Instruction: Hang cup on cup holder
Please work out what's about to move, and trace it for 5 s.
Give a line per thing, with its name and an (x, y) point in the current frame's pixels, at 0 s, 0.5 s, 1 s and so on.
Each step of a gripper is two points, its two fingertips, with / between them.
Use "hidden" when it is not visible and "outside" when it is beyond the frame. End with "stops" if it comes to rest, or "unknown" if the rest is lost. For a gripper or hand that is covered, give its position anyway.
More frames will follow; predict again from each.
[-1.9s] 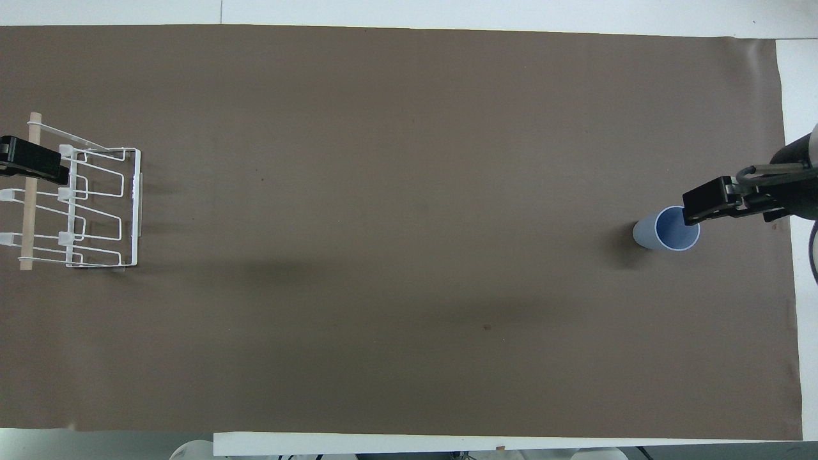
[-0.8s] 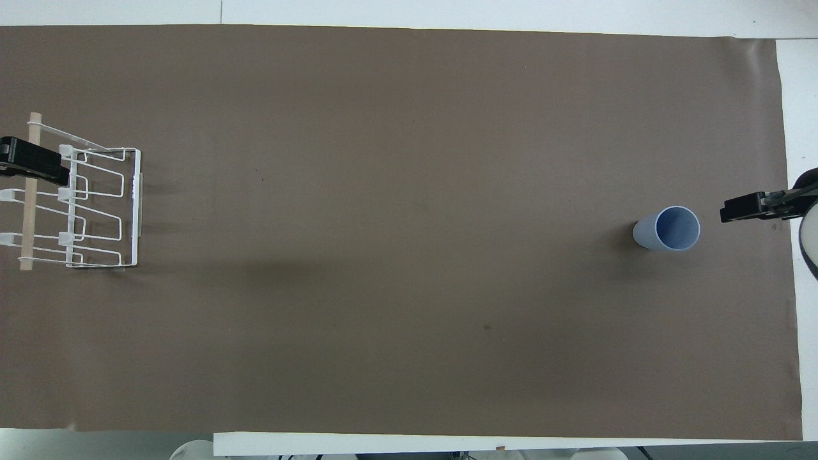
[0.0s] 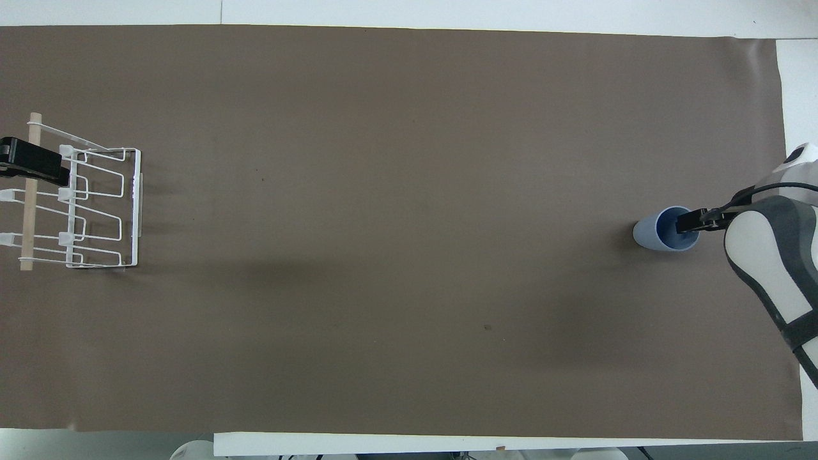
light blue cup: (667, 230) (668, 232) (633, 220) (574, 200) (423, 190) (348, 202) (312, 216) (314, 216) (313, 214) (252, 196) (120, 159)
robot's left gripper: (60, 177)/outside (61, 181)/outside (60, 194)/outside (128, 172)/(62, 205) (200, 148)/(164, 210) (301, 147)/(284, 216) (310, 184)/(290, 249) (315, 193)/(300, 241) (315, 189)/(300, 238) (257, 169)/(240, 216) (126, 147)/(96, 189)
robot's right gripper: (726, 224)/(680, 227) (699, 233)/(683, 234) (689, 233)/(687, 233) (593, 203)/(590, 202) (440, 201)/(438, 200) (332, 228)/(329, 227) (331, 230)/(329, 229) (332, 231)/(329, 229) (335, 231)/(325, 225) (411, 194)/(380, 161) (578, 173)/(536, 153)

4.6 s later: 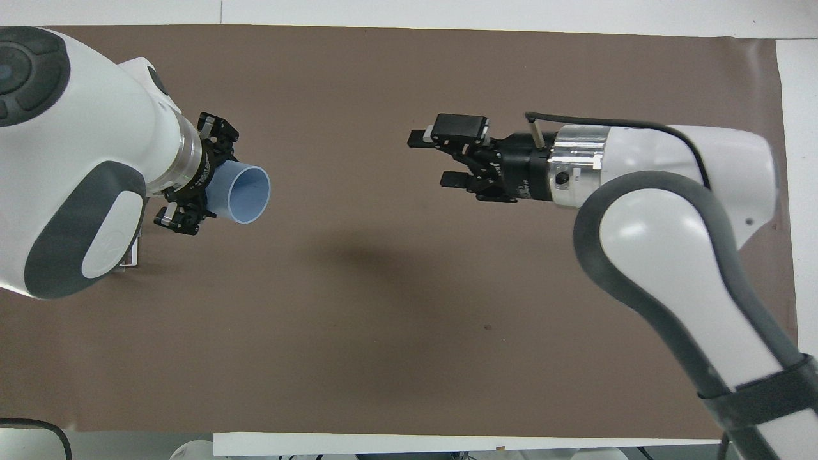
light blue cup: (235, 192) (89, 150) (62, 127) (47, 119) (34, 128) (37, 131) (67, 149) hidden hidden (88, 162) (90, 162)
robot's left gripper: (231, 164)/(212, 210) (105, 142)/(72, 183) (65, 109)/(27, 142) (51, 110)/(25, 147) (31, 115)/(9, 154) (35, 114)/(13, 151) (59, 116)/(32, 160) (44, 105)/(23, 158) (2, 124)/outside (6, 153)/outside (29, 166)/outside
robot's right gripper: (445, 178)/(417, 141) (615, 176)/(567, 161) (775, 195)/(701, 189) (789, 207)/(711, 205) (772, 218)/(698, 220) (771, 221)/(697, 223) (765, 220)/(692, 225) (750, 225)/(677, 231) stops

